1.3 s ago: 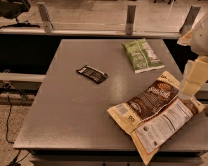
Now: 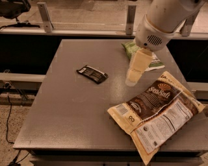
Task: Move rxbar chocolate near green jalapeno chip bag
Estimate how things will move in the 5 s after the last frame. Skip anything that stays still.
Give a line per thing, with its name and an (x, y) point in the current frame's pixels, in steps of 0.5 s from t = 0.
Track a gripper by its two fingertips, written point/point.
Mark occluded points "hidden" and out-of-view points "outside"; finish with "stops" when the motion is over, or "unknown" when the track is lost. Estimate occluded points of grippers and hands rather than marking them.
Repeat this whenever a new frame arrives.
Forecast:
black rxbar chocolate bar: (92, 74) (92, 74) (92, 74) (92, 74) (92, 74) (92, 74) (92, 74) (91, 75) (95, 72) (102, 68) (110, 63)
robot gripper: (130, 84)/(136, 41) (108, 84)/(117, 44) (93, 86)/(104, 49) (87, 86)/(98, 52) (85, 87)/(95, 56) (87, 87)/(96, 60) (89, 85)/(96, 65) (91, 82)/(94, 69) (96, 79)/(98, 68) (103, 74)/(106, 64) (111, 69)/(113, 59)

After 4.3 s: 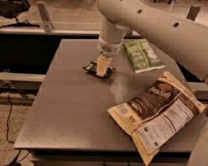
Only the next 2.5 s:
black rxbar chocolate bar: (99, 69) (107, 65) (115, 60) (121, 57) (121, 60) (121, 63)
robot gripper: (100, 76)/(103, 65) (108, 71)/(111, 61) (116, 66)/(118, 56) (122, 62)/(123, 53) (121, 66)/(124, 51) (120, 69)/(124, 49)

